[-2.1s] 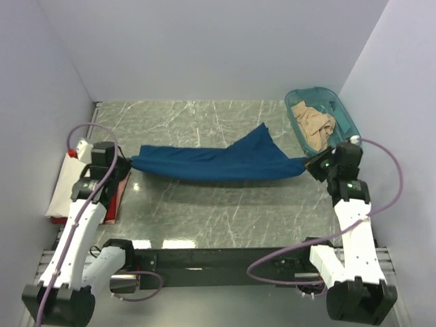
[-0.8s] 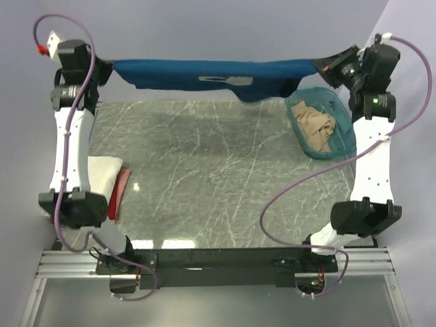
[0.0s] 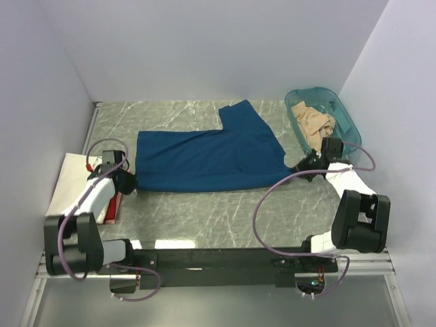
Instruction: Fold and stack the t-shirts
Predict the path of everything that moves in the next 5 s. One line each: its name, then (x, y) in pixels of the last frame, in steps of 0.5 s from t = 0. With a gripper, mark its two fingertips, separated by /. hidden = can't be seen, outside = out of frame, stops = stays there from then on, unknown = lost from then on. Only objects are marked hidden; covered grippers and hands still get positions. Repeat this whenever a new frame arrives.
blue t-shirt: (217, 155) (219, 165) (220, 168) stops
robot's left gripper: (135, 185)/(135, 185) (135, 197)/(135, 197) (124, 199)/(131, 185) (123, 158)/(127, 151) (142, 140)/(145, 135) (142, 142)/(145, 137) (141, 144)/(144, 141) (142, 142)/(142, 142) stops
robot's right gripper: (291, 171)/(291, 171) (296, 191)/(296, 191) (295, 183)/(306, 198) (273, 140)/(286, 149) (260, 110)/(272, 115) (254, 107)/(266, 112) (249, 109)/(260, 114) (253, 108)/(262, 115) (249, 110)/(255, 116) (248, 115)/(248, 115) (257, 111)/(257, 111)

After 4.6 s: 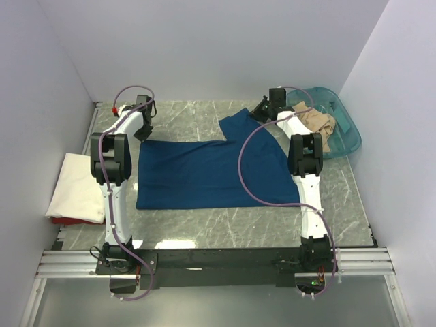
robot's left gripper: (143, 141)/(143, 141) (144, 139)/(144, 139) (145, 134)/(145, 134) (144, 139)/(148, 134) (148, 138)/(148, 138) (148, 138)/(148, 138) (146, 135)/(146, 135) (143, 139)/(143, 139) (142, 146)/(142, 146) (141, 153)/(141, 153) (140, 158)/(140, 158)
robot's right gripper: (249, 116)/(249, 116) (259, 109)/(259, 109) (262, 104)/(262, 104) (262, 105)/(262, 105) (262, 105)/(262, 105) (266, 109)/(266, 109) (270, 112)/(270, 112) (276, 117)/(276, 117) (279, 130)/(279, 130) (284, 142)/(284, 142) (286, 147)/(286, 147)

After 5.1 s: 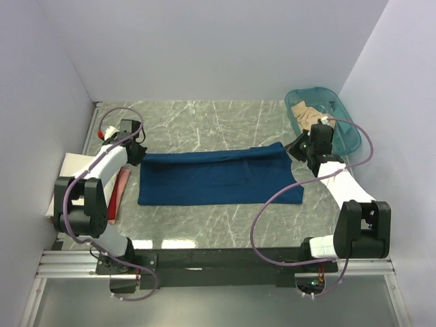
robot's left gripper: (140, 158)/(140, 158) (140, 165)/(140, 165) (139, 167)/(139, 167) (138, 172)/(138, 172) (137, 182)/(141, 177) (140, 174)/(148, 165) (157, 171)/(165, 165) (159, 172)/(167, 166) stops
robot's right gripper: (286, 147)/(286, 147) (287, 156)/(287, 156) (288, 163)/(288, 163) (289, 166)/(289, 166) (283, 176)/(291, 183) (269, 151)/(279, 156) (261, 155)/(268, 158) (260, 158)/(263, 159) (261, 160)/(261, 160) (259, 156)/(264, 157) (258, 157)/(263, 158)

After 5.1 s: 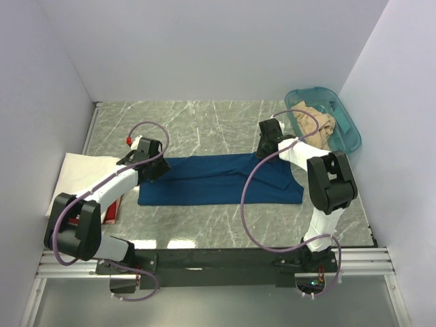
robot's left gripper: (161, 174)/(169, 168) (161, 173)/(169, 168) (162, 172)/(170, 166) (163, 172)/(170, 167) (165, 173)/(173, 168) (184, 176)/(193, 172) (231, 185)/(245, 187) (244, 186)/(256, 191) (247, 189)/(251, 191) (248, 190)/(249, 190) (244, 187)/(245, 187)
robot's right gripper: (260, 158)/(261, 158) (262, 161)/(262, 161) (257, 176)/(257, 176) (250, 186)/(250, 186) (244, 185)/(248, 186) (271, 175)/(276, 177) (282, 177)/(291, 183) (283, 170)/(292, 177) (280, 174)/(285, 178) (282, 177)/(282, 177) (282, 184)/(282, 184)

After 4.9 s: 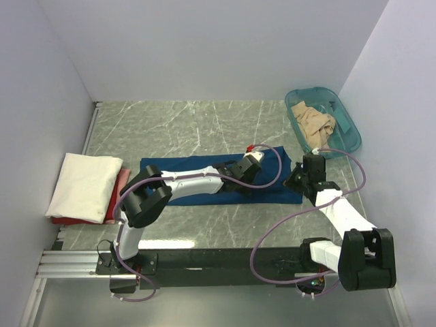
blue t-shirt: (222, 179) (222, 179) (222, 179) (222, 179) (222, 179) (221, 182) (220, 185) (221, 183) (223, 187) (224, 190) (224, 182)
robot's left gripper: (245, 188)/(246, 188) (244, 187)/(247, 188) (237, 183)/(245, 186) (218, 179)/(219, 179) (206, 187)/(206, 187) (218, 197)/(219, 197) (238, 193)/(241, 191) (206, 192)/(208, 191) (189, 216)/(190, 216) (202, 237)/(205, 236) (210, 199)/(216, 195)
robot's right gripper: (283, 183)/(283, 183) (282, 190)/(282, 190) (283, 181)/(289, 185) (261, 176)/(267, 178) (258, 178)/(263, 180) (244, 154)/(249, 155) (224, 139)/(229, 139) (241, 125)/(246, 126) (247, 148)/(252, 150) (240, 144)/(245, 145) (230, 132)/(236, 132)

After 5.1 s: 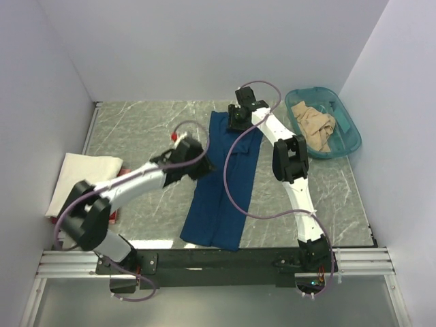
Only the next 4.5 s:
blue t-shirt: (224, 180) (224, 180) (224, 180) (221, 171) (217, 163) stops
robot's left gripper: (207, 173)/(215, 169) (201, 137)/(211, 134) (211, 130)/(218, 129) (206, 124)/(206, 124) (184, 116)/(193, 111) (173, 133)/(180, 128) (186, 204)/(192, 200) (190, 222)/(198, 219) (197, 223)/(197, 223) (197, 222)/(197, 222)
robot's right gripper: (227, 130)/(235, 131) (247, 118)/(258, 121) (257, 139)/(263, 142) (252, 126)/(252, 126) (243, 115)/(250, 118) (246, 144)/(254, 146) (242, 203)/(249, 203) (238, 213)/(245, 213) (243, 218)/(247, 218) (247, 218)/(247, 218)

